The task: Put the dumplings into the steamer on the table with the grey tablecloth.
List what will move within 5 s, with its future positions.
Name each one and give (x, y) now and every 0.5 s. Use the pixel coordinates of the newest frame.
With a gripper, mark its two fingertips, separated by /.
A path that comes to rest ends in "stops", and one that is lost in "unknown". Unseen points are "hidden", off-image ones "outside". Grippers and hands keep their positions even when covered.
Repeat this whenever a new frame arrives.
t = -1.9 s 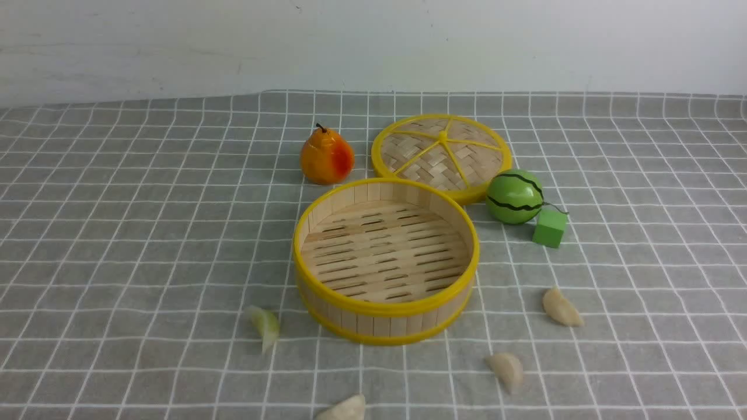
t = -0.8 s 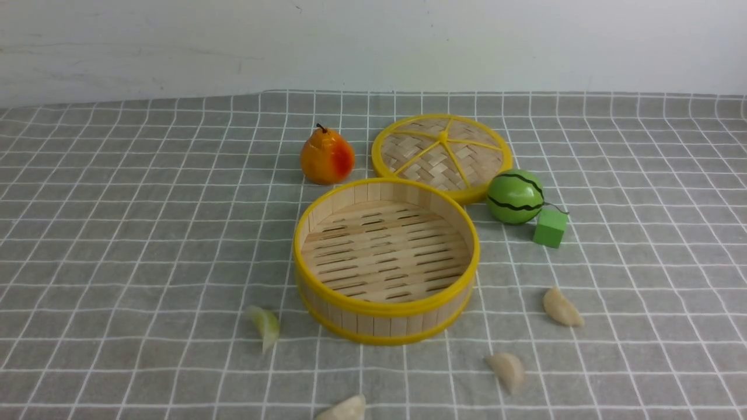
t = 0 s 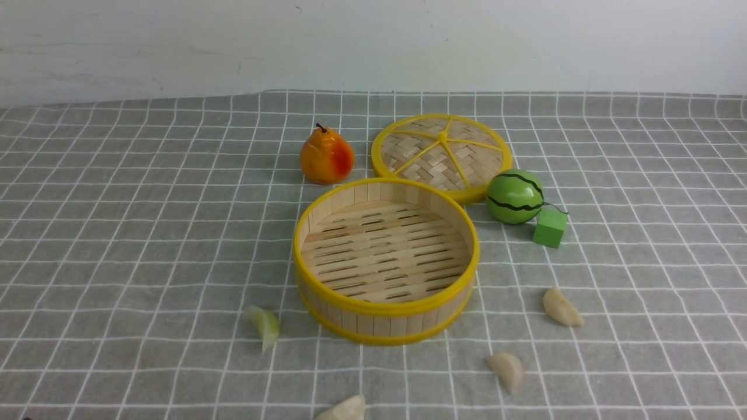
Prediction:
pale green dumpling: (265, 327) (265, 327) (265, 327) (265, 327) (264, 325) (262, 321) (260, 318) (324, 261) (381, 229) (388, 238) (388, 236)
robot's left gripper: outside outside/(52, 413) (58, 367)/(58, 367) (137, 333)/(169, 335) (236, 337)/(294, 332) (262, 335)/(299, 330) (265, 335)/(283, 334) (327, 216)/(346, 218) (391, 217)/(407, 220) (376, 226)/(410, 232) (329, 158)/(371, 172)
robot's right gripper: outside outside outside outside outside outside/(604, 419) outside/(605, 419) outside/(601, 417) outside outside outside/(600, 416)

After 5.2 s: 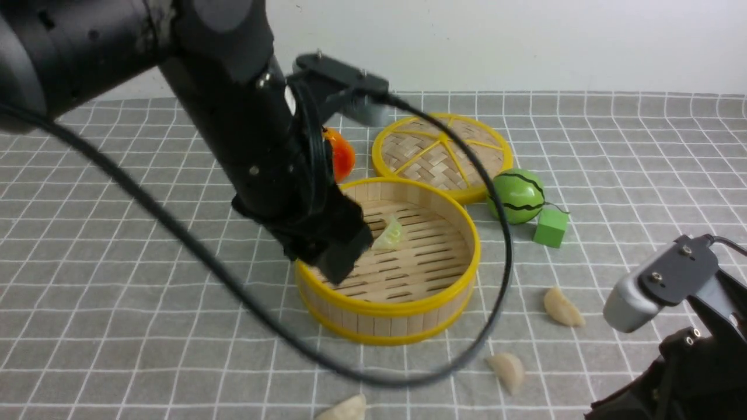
white dumpling: (343, 411) hidden hidden hidden (336, 217) (337, 227) (339, 237) (340, 245) stops
pinkish dumpling: (507, 371) (507, 371) (507, 371) (507, 371) (507, 371) (507, 371) (507, 371) (507, 371) (507, 371) (510, 371) (502, 350)
robot's left gripper: (307, 240)/(345, 266) (306, 389)/outside (335, 403)/outside (353, 344)/(376, 363) (338, 206)/(363, 211) (340, 238)/(367, 245) (323, 112)/(360, 117) outside (69, 295)/(71, 296) outside outside
robot's right gripper: outside/(600, 419) outside outside outside/(596, 419) outside/(596, 417) outside/(596, 418) (600, 329)/(604, 325) (519, 339)/(520, 338) (524, 345)/(543, 330) (489, 379)/(526, 351) (499, 341)/(514, 330)

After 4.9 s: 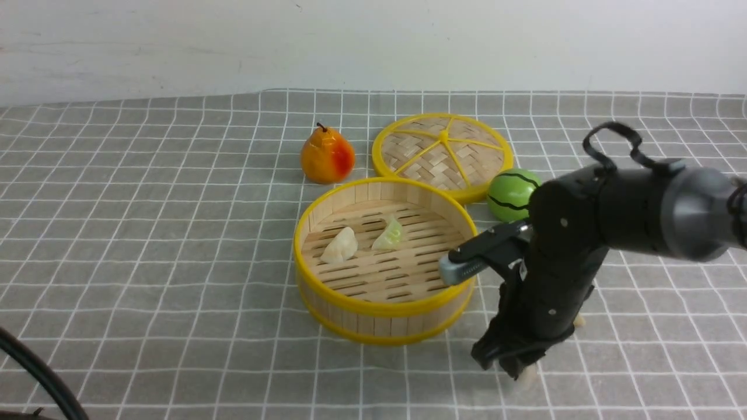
pinkish dumpling: (523, 373) (418, 255) (379, 285) (375, 280) stops
beige dumpling: (563, 308) (563, 308) (563, 308) (563, 308) (563, 308) (563, 308) (570, 306) (495, 265) (418, 258) stops
robot's left gripper: outside (45, 418)/(50, 419) outside outside outside outside outside (40, 418)/outside outside stops
robot's right gripper: (505, 368)/(520, 357) (403, 252)/(420, 243) (365, 282)/(384, 271) (383, 220)/(423, 195) (559, 259)/(599, 238) (542, 307)/(578, 291) (552, 315)/(572, 306) (481, 230)/(495, 223) (408, 264)/(421, 257) (411, 271)/(437, 257) (537, 180)/(537, 180)

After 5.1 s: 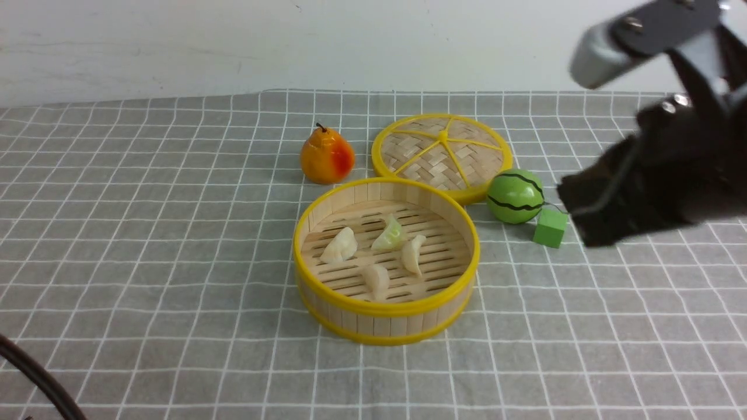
robot's left gripper: outside outside outside outside outside outside outside (1, 332)/(11, 334) outside outside outside
robot's right gripper: (568, 197)/(568, 197) (688, 324)/(688, 323) (739, 317)/(739, 317) outside outside outside stops

